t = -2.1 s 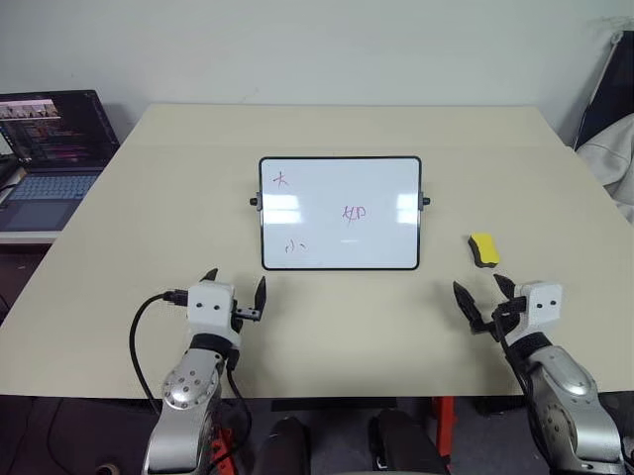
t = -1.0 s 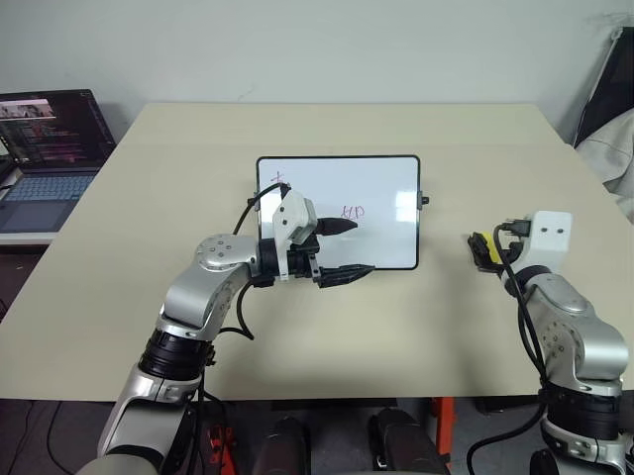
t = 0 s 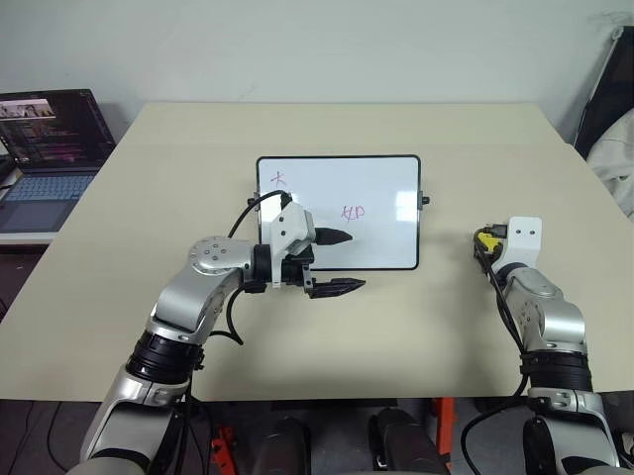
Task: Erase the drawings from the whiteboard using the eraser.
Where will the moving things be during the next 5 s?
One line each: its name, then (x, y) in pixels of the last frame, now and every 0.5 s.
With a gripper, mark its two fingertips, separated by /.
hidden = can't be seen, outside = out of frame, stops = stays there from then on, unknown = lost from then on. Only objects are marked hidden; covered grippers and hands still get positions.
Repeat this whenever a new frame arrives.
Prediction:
yellow and black eraser: (487, 246) (437, 230) (375, 210) (357, 211) (364, 224) (361, 219) (353, 210) (349, 201) (357, 205) (357, 233) (355, 208)
left gripper: (353, 237)/(366, 282) (323, 238)/(341, 278) (288, 238)/(312, 272) (284, 236)/(308, 271) (290, 237)/(314, 272) (291, 241)/(315, 275) (288, 244)/(312, 279) (285, 248)/(308, 282) (281, 248)/(305, 282) (279, 245)/(303, 278) (259, 233)/(288, 263)
right gripper: (474, 243)/(497, 238) (426, 231)/(446, 222) (365, 216)/(381, 202) (350, 218)/(362, 202) (357, 233)/(367, 214) (354, 229)/(365, 210) (345, 219)/(356, 201) (341, 210)/(352, 193) (350, 214)/(360, 195) (352, 242)/(360, 222) (344, 213)/(360, 200)

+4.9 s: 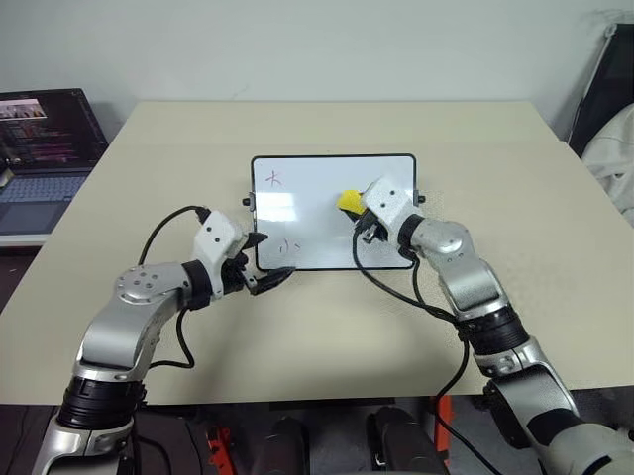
yellow and black eraser: (355, 206) (356, 215) (303, 184) (275, 182) (278, 187) hidden hidden hidden hidden hidden hidden
left gripper: (268, 237)/(296, 268) (223, 217)/(258, 240) (207, 210)/(244, 233) (219, 214)/(253, 238) (223, 219)/(256, 245) (226, 222)/(259, 250) (227, 224)/(262, 249) stops
right gripper: (345, 212)/(360, 198) (342, 220)/(360, 206) (292, 193)/(306, 174) (268, 191)/(279, 173) (266, 198)/(276, 179) (262, 198)/(271, 179) (268, 197)/(277, 178) (270, 202)/(278, 182) (269, 191)/(280, 173) (265, 187)/(275, 169) (265, 198)/(274, 179)

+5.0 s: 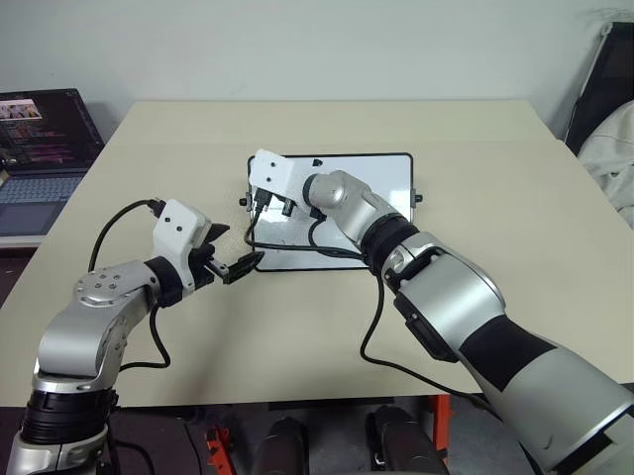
yellow and black eraser: hidden hidden hidden (285, 192) (265, 175) (276, 186) (268, 177) (332, 219) (341, 257) (305, 241) (293, 245)
left gripper: (230, 227)/(266, 252) (231, 227)/(266, 251) (231, 227)/(265, 252) (223, 232)/(257, 257) (224, 222)/(258, 246) (232, 227)/(266, 251) (230, 232)/(265, 255) (219, 242)/(252, 268) (219, 261)/(247, 291) (215, 269)/(243, 298) (223, 263)/(251, 294)
right gripper: (265, 198)/(274, 179) (271, 210)/(277, 190) (280, 201)/(287, 182) (277, 200)/(288, 183) (257, 183)/(269, 166) (268, 194)/(280, 176) (260, 185)/(272, 168) (314, 227)/(332, 208) (326, 266)/(342, 244) (298, 251)/(308, 230) (289, 256)/(295, 235)

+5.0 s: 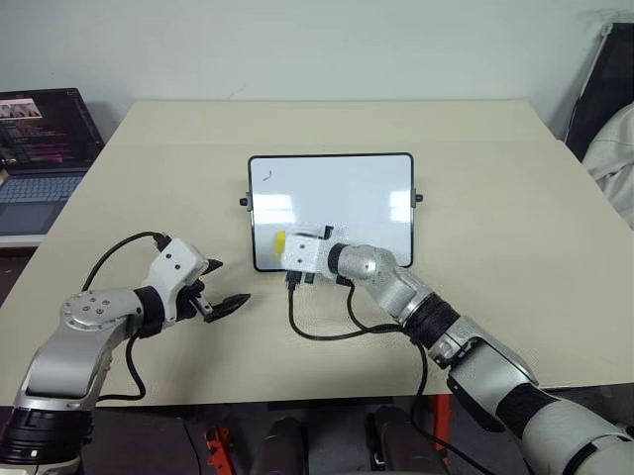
yellow and black eraser: (293, 245) (294, 250) (319, 229) (301, 251) (301, 238) (319, 214) (328, 205) (336, 196) (339, 193) stops
left gripper: (223, 263)/(251, 294) (223, 268)/(250, 299) (227, 269)/(253, 301) (227, 268)/(253, 299) (228, 268)/(254, 299) (233, 264)/(259, 295) (242, 257)/(266, 289) (250, 251)/(274, 283) (258, 239)/(282, 273) (265, 223)/(291, 257) (263, 230)/(288, 262)
right gripper: (289, 256)/(295, 235) (291, 260)/(295, 237) (315, 238)/(319, 217) (297, 261)/(300, 238) (296, 247)/(301, 225) (313, 224)/(325, 201) (323, 218)/(344, 193) (334, 212)/(362, 184) (335, 210)/(367, 182) (331, 210)/(360, 185) (340, 206)/(356, 192)

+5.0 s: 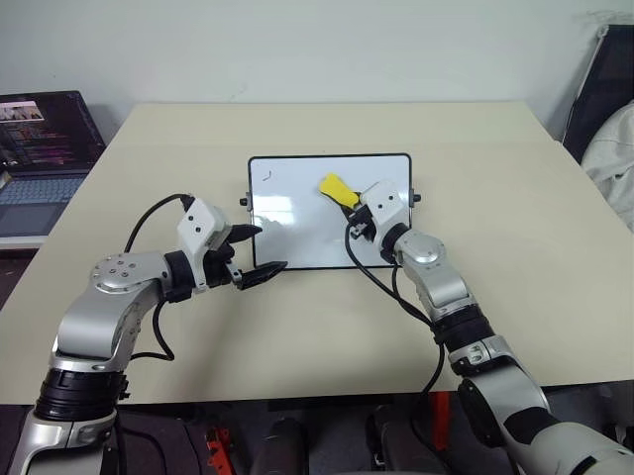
yellow and black eraser: (339, 192) (307, 183) (262, 176) (273, 176) (285, 167) (283, 175) (275, 183) (280, 172) (282, 170) (280, 187) (280, 172)
left gripper: (263, 230)/(288, 262) (239, 232)/(266, 264) (239, 228)/(266, 260) (242, 227)/(268, 260) (244, 225)/(270, 259) (246, 225)/(273, 259) (250, 225)/(276, 259) (251, 225)/(276, 260) (251, 226)/(276, 260) (250, 228)/(276, 261) (253, 231)/(280, 264)
right gripper: (340, 206)/(356, 192) (312, 197)/(324, 181) (271, 189)/(279, 169) (278, 187)/(285, 167) (288, 179)/(295, 158) (286, 187)/(293, 166) (280, 195)/(286, 174) (282, 183)/(290, 163) (284, 182)/(291, 161) (286, 197)/(291, 177) (286, 183)/(292, 163)

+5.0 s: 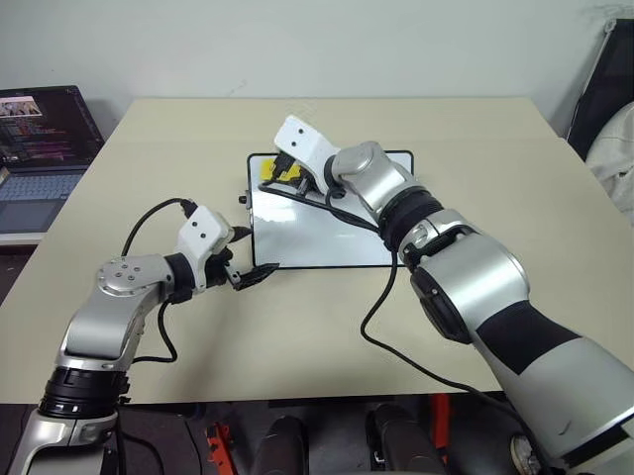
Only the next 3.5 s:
yellow and black eraser: (280, 172) (275, 173) (337, 159) (439, 195) (471, 265) (476, 265) (481, 265) (486, 269)
left gripper: (253, 231)/(280, 264) (254, 231)/(280, 264) (275, 213)/(301, 249) (328, 189)/(347, 237) (389, 234)/(394, 285) (405, 247)/(408, 298) (365, 246)/(377, 289) (254, 252)/(292, 271)
right gripper: (286, 183)/(292, 163) (281, 184)/(287, 164) (341, 176)/(356, 157) (437, 216)/(462, 203) (465, 282)/(487, 270) (466, 277)/(492, 267) (462, 268)/(500, 256) (473, 280)/(520, 276)

